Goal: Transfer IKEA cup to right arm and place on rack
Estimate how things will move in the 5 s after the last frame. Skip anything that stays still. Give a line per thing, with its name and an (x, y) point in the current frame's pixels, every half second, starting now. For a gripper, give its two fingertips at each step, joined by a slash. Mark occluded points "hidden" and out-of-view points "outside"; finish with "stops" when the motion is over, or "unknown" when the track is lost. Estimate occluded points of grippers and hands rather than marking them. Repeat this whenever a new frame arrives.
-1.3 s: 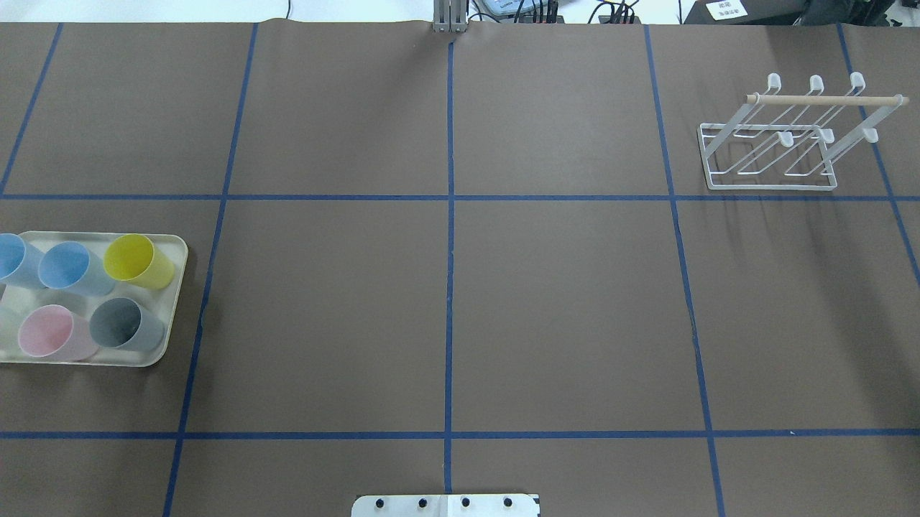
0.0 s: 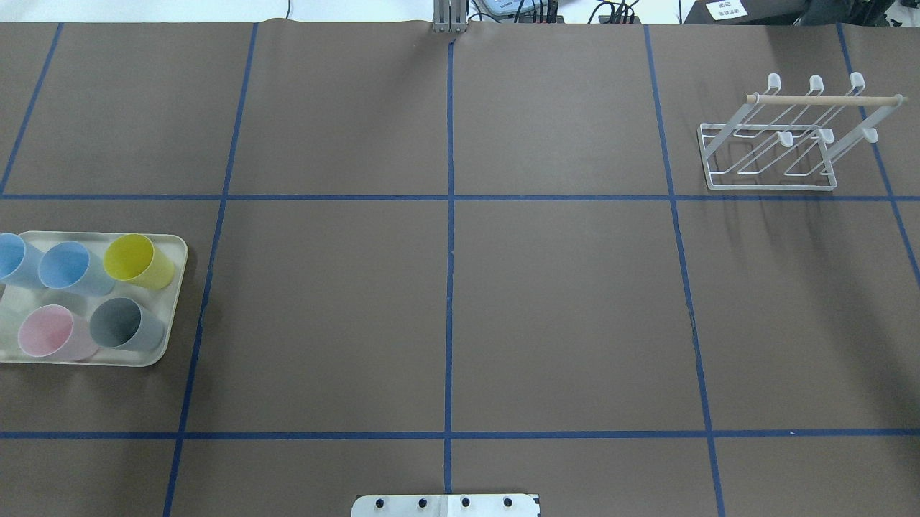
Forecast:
robot's right gripper: outside outside outside (818, 173)/(871, 159) (768, 195)/(825, 181) stops

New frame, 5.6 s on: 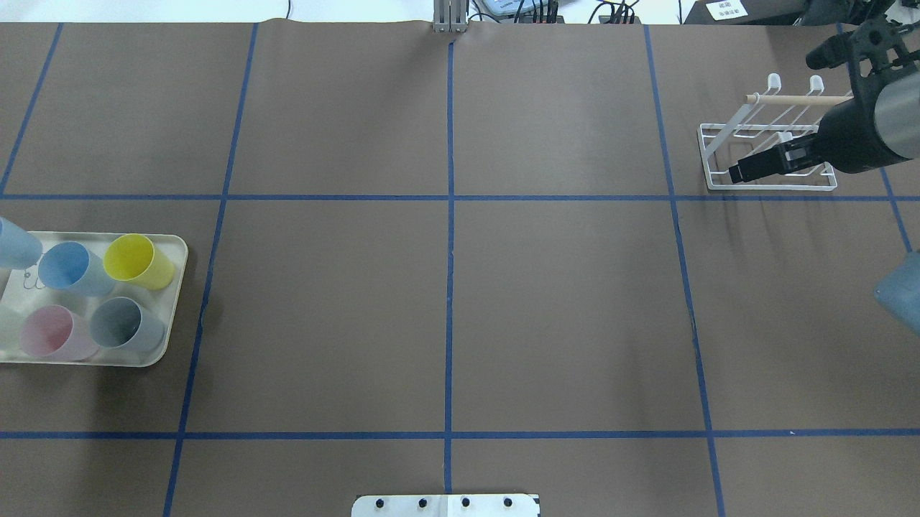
light blue cup: (11, 243) (1, 154) (11, 89) (70, 62) (147, 50) (272, 80) (352, 102) (366, 111) (373, 115) (380, 120) (385, 123)
robot's left gripper: outside outside outside outside (112, 72)/(112, 71) (257, 104)/(258, 103) (317, 127)/(318, 125) (323, 131)/(324, 130) (328, 134)/(329, 133) (343, 143)/(344, 142) (345, 144)/(345, 143)
robot's right gripper: (718, 167)/(772, 149) (666, 140)/(719, 117) (620, 112)/(668, 83) (570, 128)/(613, 88) (471, 159)/(510, 106) (431, 181)/(466, 124) (417, 199)/(446, 137) (412, 197)/(439, 134) (410, 197)/(437, 132) (408, 195)/(435, 127) (409, 192)/(436, 121)

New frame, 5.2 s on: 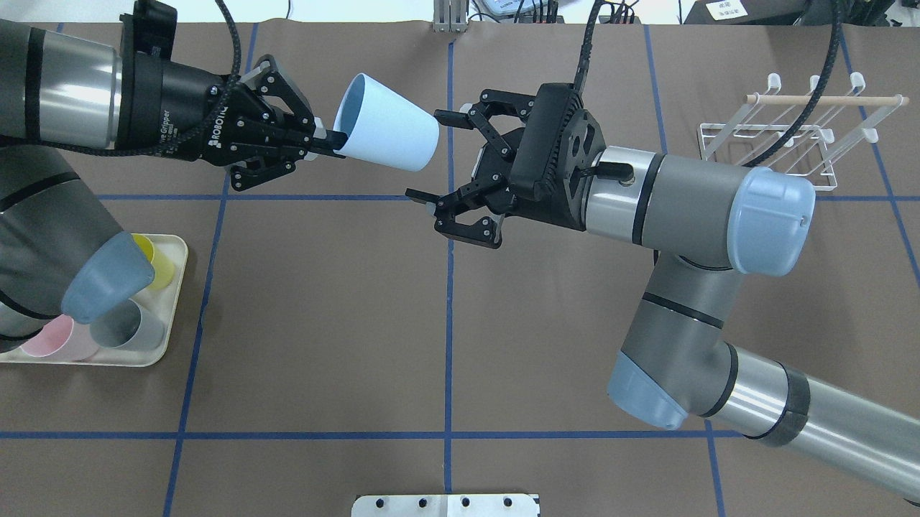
light blue cup: (385, 124) (390, 125) (396, 125) (401, 126) (403, 132) (405, 135) (408, 132) (417, 121) (474, 76) (512, 46) hidden
robot's left gripper: (345, 145)/(345, 144) (349, 146)/(349, 145) (354, 146)/(355, 145) (361, 146)/(361, 145) (363, 148)/(363, 147) (365, 148)/(365, 147) (359, 159)/(371, 137) (324, 171)/(356, 109) (236, 154)/(268, 107) (145, 161)/(186, 137) (38, 183)/(84, 178)
robot's right gripper: (410, 192)/(435, 121) (411, 192)/(435, 119) (412, 192)/(435, 119) (413, 192)/(435, 119) (412, 187)/(432, 121) (412, 181)/(430, 125) (414, 178)/(432, 123) (425, 167)/(443, 113) (477, 121)/(500, 69) (553, 79)/(575, 28) (640, 48)/outside

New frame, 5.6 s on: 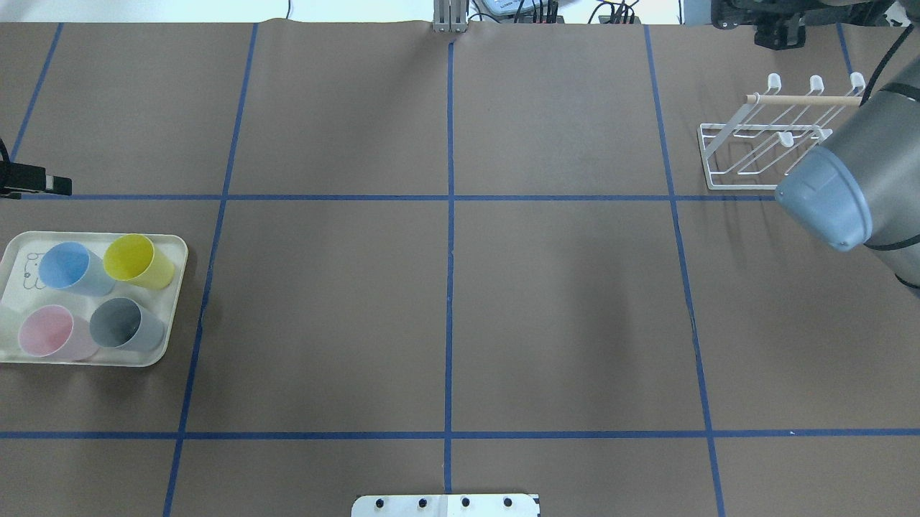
robot's right gripper: (772, 10)/outside outside outside (891, 4)/outside (882, 22)/outside (876, 36)/(844, 9) (876, 49)/(845, 23) (873, 55)/(842, 29) (863, 60)/(832, 34) (854, 72)/(822, 47) (853, 77)/(819, 51)

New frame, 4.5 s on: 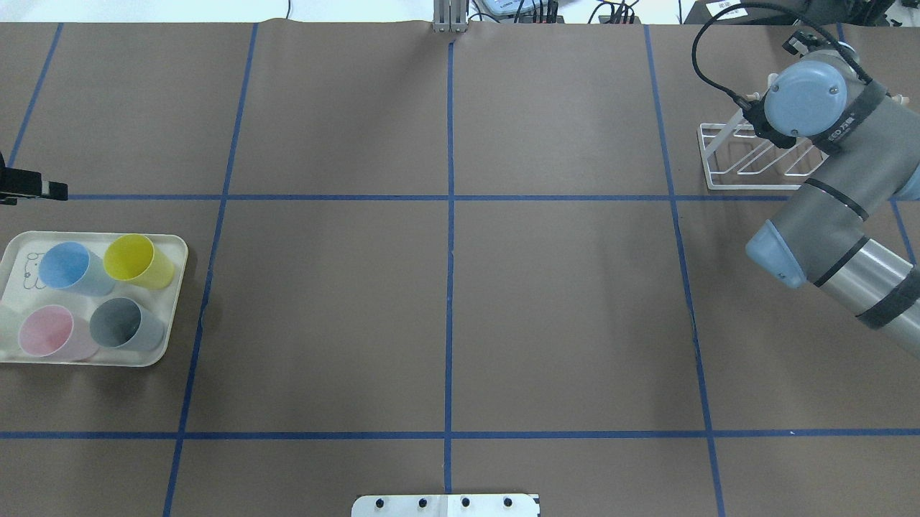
robot's left gripper: (16, 196)/(63, 192) (16, 196)/(63, 192) (16, 196)/(63, 192) (15, 196)/(62, 192) (2, 205)/(50, 202) outside/(20, 224) outside outside outside outside outside
robot's right gripper: (854, 71)/(822, 46) (852, 77)/(820, 51) (857, 82)/(812, 47) (837, 66)/(795, 26) (793, 77)/(778, 16) (727, 112)/(749, 45) (637, 135)/(679, 81) (580, 170)/(625, 121) (567, 181)/(614, 133) stops

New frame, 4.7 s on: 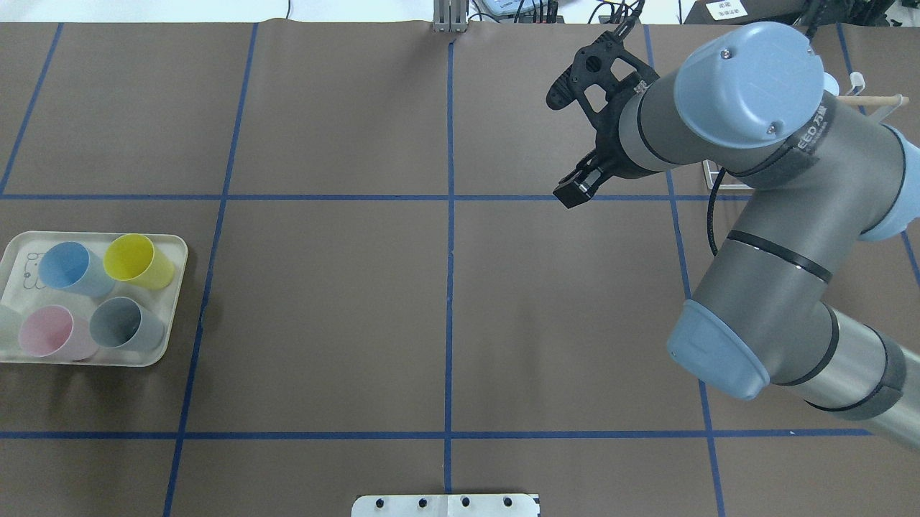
white cup: (4, 329) (4, 329) (3, 331) (3, 330) (6, 251) (18, 168) (79, 100) (168, 88) (256, 103) (320, 115) (334, 124)
robot's left gripper: outside outside outside outside outside outside (33, 108)/(33, 108) (122, 100)/(123, 99) (228, 113)/(228, 112) (279, 129)/(280, 128) (294, 137)/(294, 136)
robot's right gripper: (567, 187)/(613, 139) (567, 189)/(613, 141) (566, 191)/(611, 144) (563, 194)/(608, 146) (547, 197)/(590, 149) (503, 188)/(541, 140) (461, 198)/(494, 147) (426, 201)/(459, 149) (389, 214)/(420, 155) (380, 217)/(408, 153) (372, 215)/(399, 148)

